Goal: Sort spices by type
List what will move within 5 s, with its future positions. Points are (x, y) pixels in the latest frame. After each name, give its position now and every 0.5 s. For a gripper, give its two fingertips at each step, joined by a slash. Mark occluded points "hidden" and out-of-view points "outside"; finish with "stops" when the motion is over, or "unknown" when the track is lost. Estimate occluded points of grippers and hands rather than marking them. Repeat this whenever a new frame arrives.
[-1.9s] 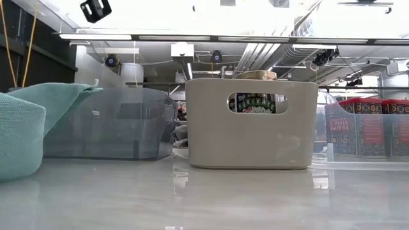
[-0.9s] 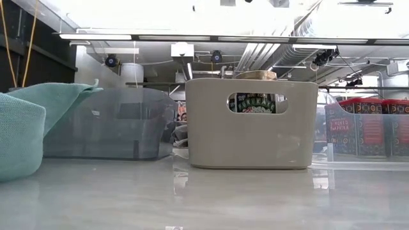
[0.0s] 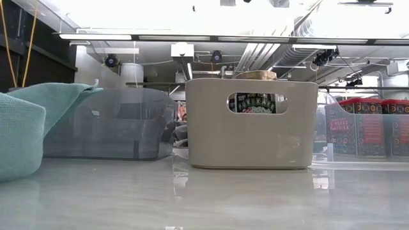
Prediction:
furikake jar with gold lid: hidden hidden hidden hidden hidden hidden (163, 7) (207, 24) (206, 51) (214, 75) (216, 93)
teal cloth: (33, 127) (33, 127) (34, 127) (38, 128) (42, 129) stops
robot's left gripper: outside outside outside outside outside outside outside (205, 23)/outside (200, 53)/(206, 38) (205, 76)/(213, 64) (203, 90)/(211, 82)
robot's right gripper: (246, 2)/(246, 2) (246, 2)/(246, 2) (245, 2)/(245, 2) (245, 2)/(245, 2) (244, 2)/(244, 2) outside outside outside outside (210, 9)/(210, 9) (207, 60)/(207, 60)

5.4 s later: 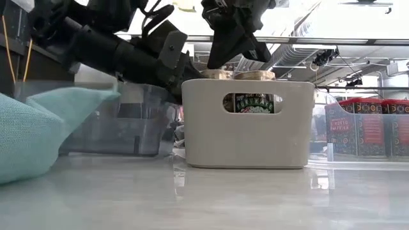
furikake jar with gold lid: (217, 105) (219, 103) (219, 103) (222, 103) (220, 109) (218, 114) stops
translucent gray bin: (97, 119) (111, 124) (111, 124) (120, 122) (126, 123) (126, 124) (126, 124) (126, 124) (124, 124) (110, 124) (100, 124)
teal cloth: (43, 130) (49, 134) (54, 140) (56, 143) stops
robot's left gripper: (206, 101)/(216, 94) (210, 99)/(220, 92) (210, 100)/(221, 91) (213, 99)/(223, 89) (214, 99)/(226, 85) (192, 50)/(194, 36) (125, 61)/(129, 38) (137, 105)/(139, 104) (140, 125)/(140, 125) (114, 120)/(114, 120) (103, 115)/(103, 115)
robot's right gripper: (210, 69)/(210, 69) (214, 74)/(214, 74) (216, 75)/(216, 75) (217, 74)/(217, 74) (217, 74)/(217, 74) (220, 59)/(220, 59) (222, 51)/(222, 51) (215, 50)/(215, 50) stops

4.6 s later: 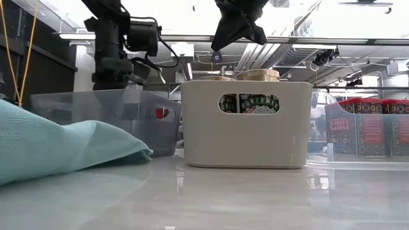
translucent gray bin: (107, 124) (98, 124) stops
robot's left gripper: (110, 119)/(110, 119) (101, 114)/(101, 114) (133, 74)/(133, 74) (114, 89)/(114, 89) (109, 88)/(114, 88) (103, 95)/(103, 95) (91, 99)/(91, 99) (90, 99)/(90, 99) (89, 107)/(89, 107) (93, 108)/(93, 108) (98, 109)/(98, 109)
robot's right gripper: (213, 49)/(213, 49) (213, 51)/(213, 51) (213, 54)/(213, 54) (215, 57)/(215, 57) (223, 74)/(223, 74) stops

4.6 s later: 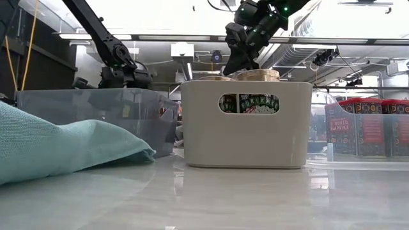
white-capped spice bottle: hidden hidden (121, 123) (123, 123) (123, 124) (123, 124) (123, 124) (123, 124) (127, 99) (132, 51) (106, 88)
robot's left gripper: (94, 108)/(94, 108) (100, 109)/(100, 109) (111, 108)/(111, 108) (123, 93)/(123, 93) (130, 62)/(131, 61) (128, 91)/(137, 84) (116, 103)/(128, 100) (115, 118)/(131, 117) (120, 109)/(127, 107) (126, 49)/(118, 42) (99, 85)/(88, 82)
robot's right gripper: (224, 75)/(224, 75) (224, 75)/(224, 75) (223, 74)/(223, 74) (220, 72)/(220, 72) (221, 73)/(221, 73) (241, 83)/(241, 83) (240, 83)/(240, 83) (238, 82)/(238, 82) (241, 82)/(241, 82) (249, 59)/(249, 59) (247, 46)/(247, 46)

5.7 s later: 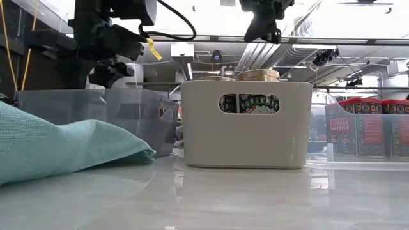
white-capped spice bottle: (93, 116) (93, 118) (94, 118) (95, 118) (97, 117) (99, 112) (103, 74) (103, 79) (103, 96) (102, 110) (102, 116)
robot's left gripper: (97, 111)/(83, 110) (102, 106)/(74, 106) (110, 103)/(88, 99) (112, 104)/(94, 101) (111, 111)/(90, 108) (110, 105)/(96, 104) (105, 73)/(109, 62) (107, 83)/(98, 76) (111, 88)/(95, 87) (112, 103)/(97, 103) (116, 98)/(91, 100)

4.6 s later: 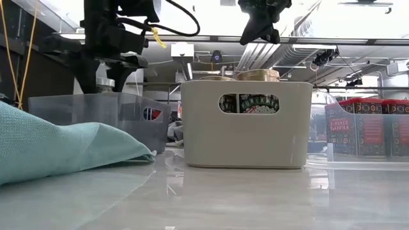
white-capped spice bottle: (102, 110) (102, 118) (103, 118) (102, 119) stops
robot's left gripper: (114, 103)/(95, 103) (120, 92)/(96, 93) (129, 77)/(123, 76) (124, 101)/(124, 101) (118, 105)/(118, 105) (170, 47)/(170, 47) (196, 30)/(196, 30) (194, 34)/(194, 34) stops
robot's right gripper: (241, 45)/(241, 45) (241, 45)/(241, 45) (241, 45)/(241, 45) (241, 45)/(241, 45) (241, 45)/(241, 45) (304, 21)/(304, 21) outside outside outside stops

